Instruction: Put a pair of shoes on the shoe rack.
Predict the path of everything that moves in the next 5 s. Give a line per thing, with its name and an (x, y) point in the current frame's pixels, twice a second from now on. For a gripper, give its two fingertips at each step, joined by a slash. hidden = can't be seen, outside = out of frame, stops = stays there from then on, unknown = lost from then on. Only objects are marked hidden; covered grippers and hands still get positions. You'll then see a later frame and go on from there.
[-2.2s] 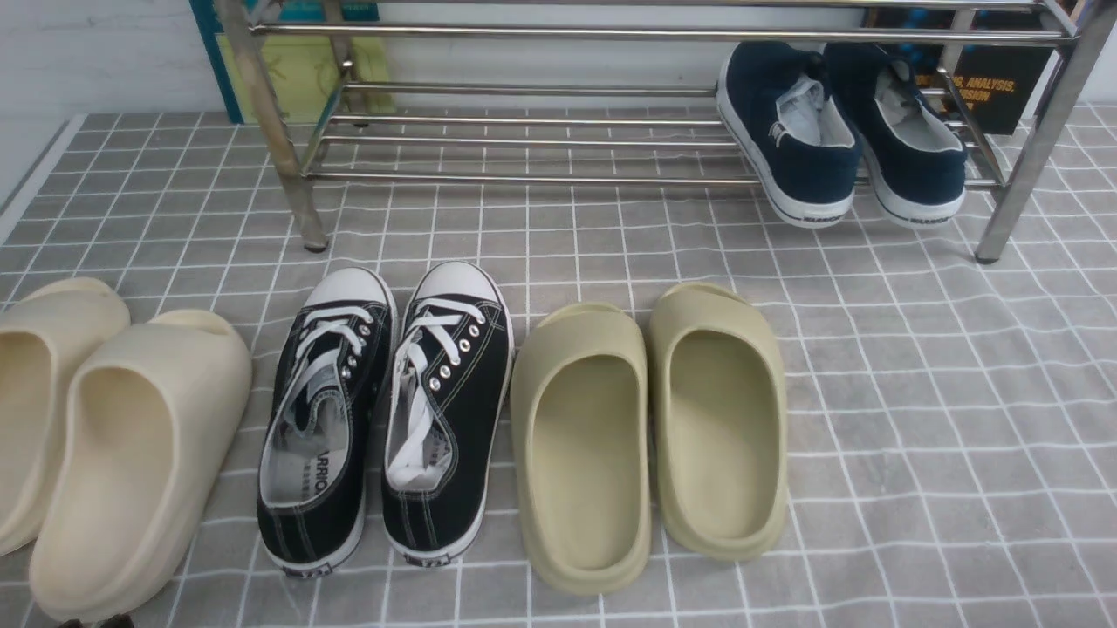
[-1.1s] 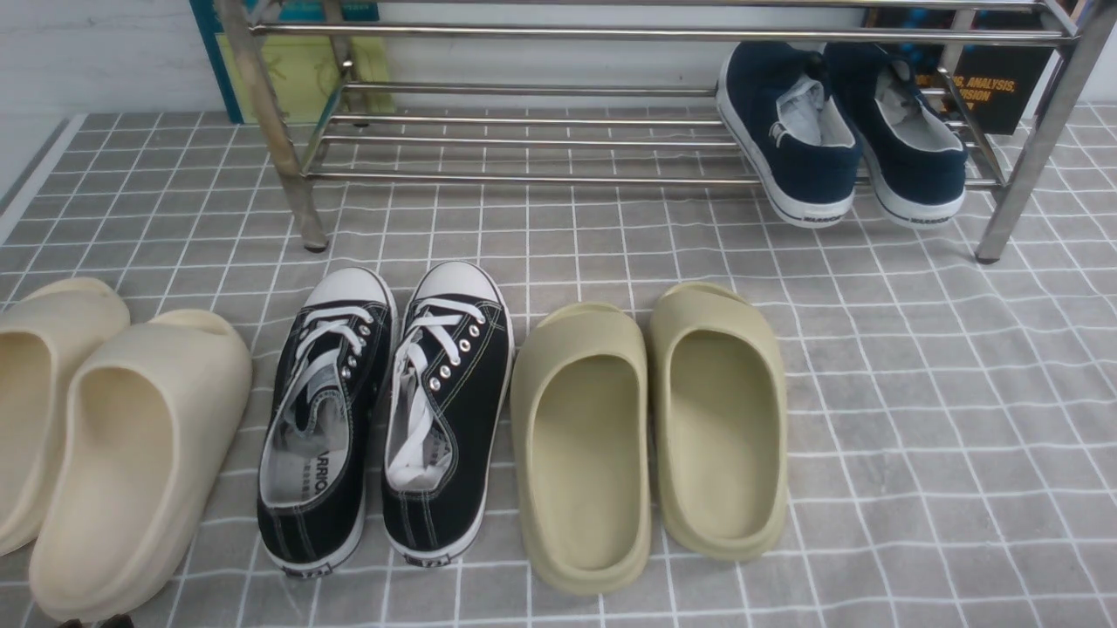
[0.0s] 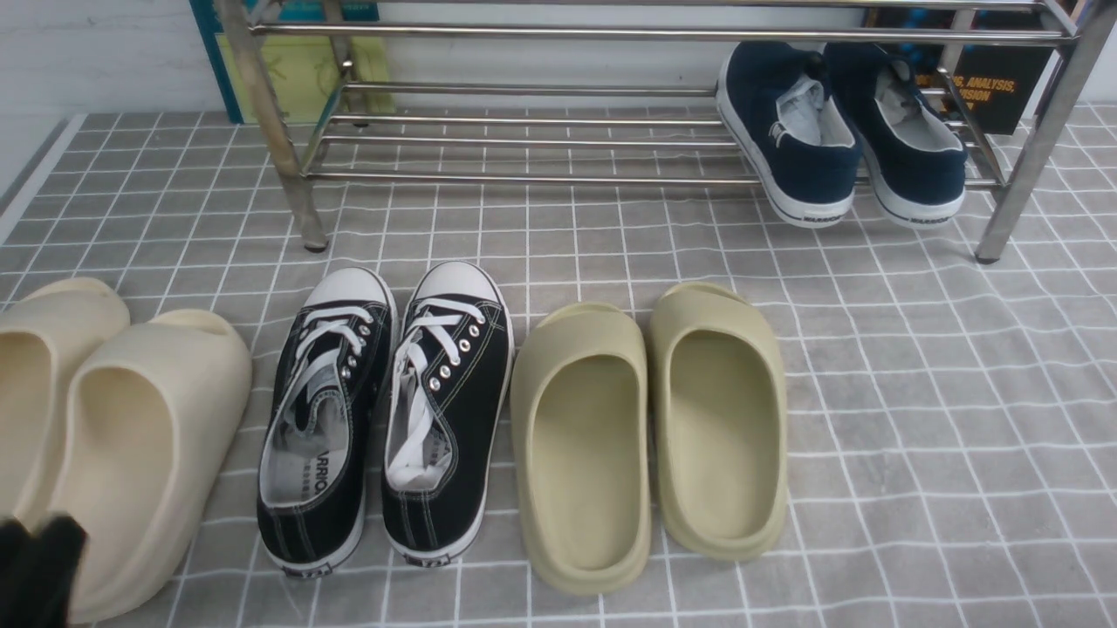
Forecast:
black lace-up sneaker: (323, 420) (323, 420) (323, 420) (323, 420) (321, 418) (313, 418) (305, 421) (313, 398) (354, 282) (394, 188) (419, 143)
robot's left gripper: (21, 549)/(69, 545) outside (87, 348)/(87, 348) (219, 404)/(257, 390) (284, 437)/(296, 434) (267, 410)/(292, 402) (251, 425)/(325, 407) (290, 441)/(290, 441) (319, 286)/(319, 286) (390, 146)/(390, 146) (416, 138)/(416, 138)

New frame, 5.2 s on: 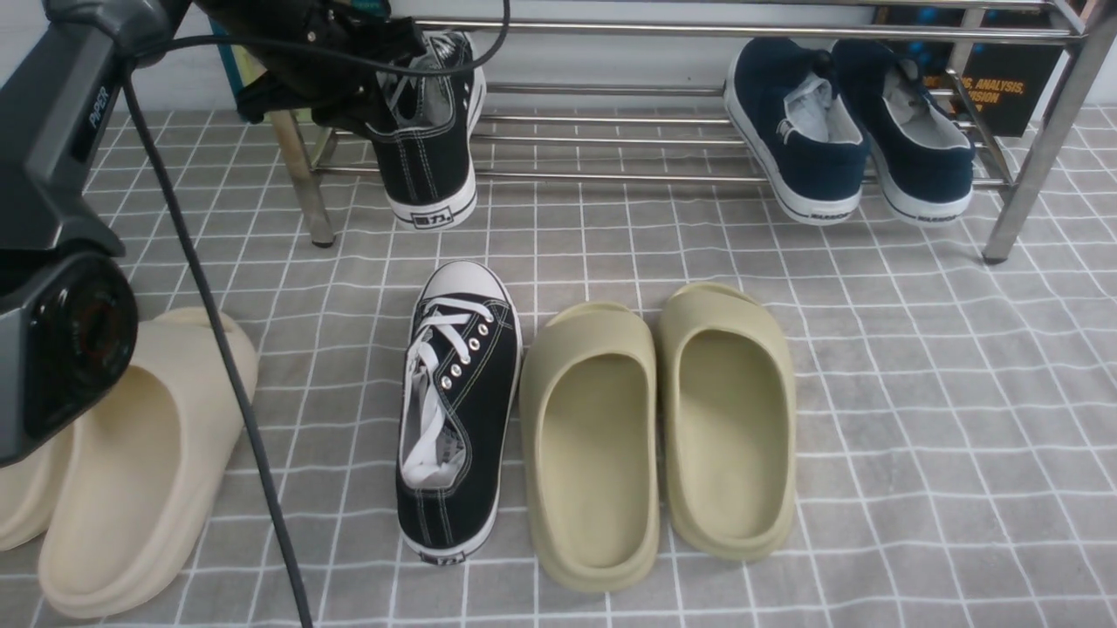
black lace-up sneaker: (429, 126) (432, 156) (437, 179) (442, 158) (446, 137) stops
black lace-up sneaker: (447, 413) (447, 413) (447, 413) (447, 413) (447, 413) (447, 413) (447, 413) (442, 398) (433, 365) (536, 241) (558, 155)
robot's left gripper: (416, 138)/(416, 138) (420, 162)/(420, 162) (425, 186)/(425, 186) (426, 129)/(426, 129) (426, 113)/(448, 108) (366, 98)/(418, 88) (398, 405)/(448, 397) (439, 413)/(445, 412) (424, 351)/(433, 351) (528, 241)/(535, 240) (565, 149)/(571, 148)

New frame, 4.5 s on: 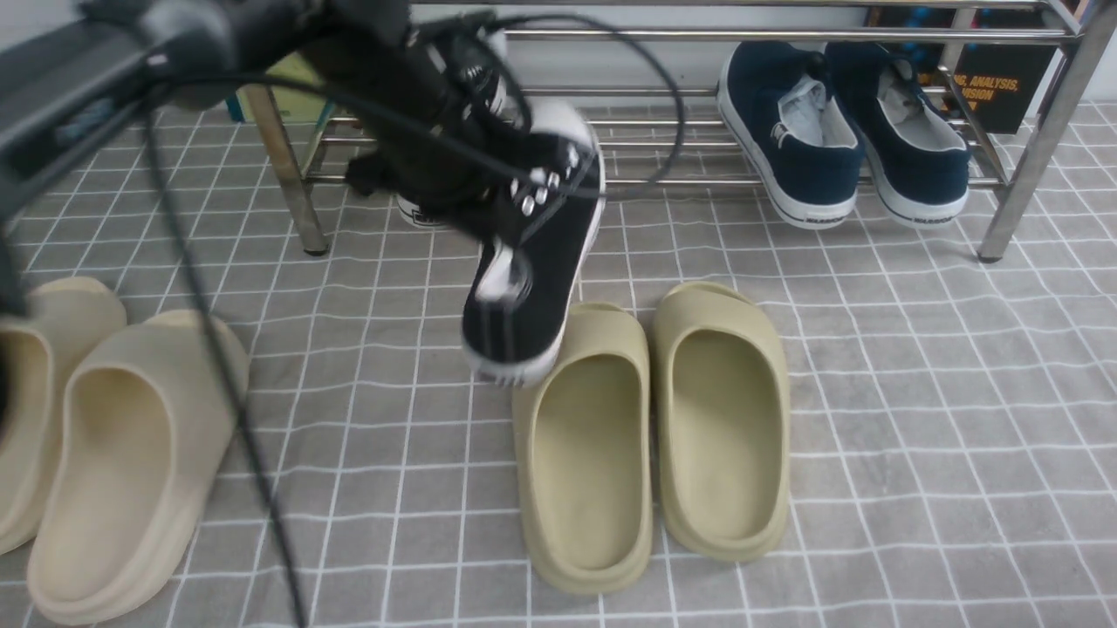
black lace-up sneaker: (536, 241) (558, 155) (558, 124) (561, 130) stops
robot's left gripper: (528, 241)/(535, 240) (565, 149)/(571, 148) (566, 118)/(572, 117) (556, 80)/(597, 73) (528, 45)/(528, 45) outside (195, 187)/(195, 187) (228, 554)/(228, 554) (170, 569)/(171, 569) (65, 586)/(65, 586) outside

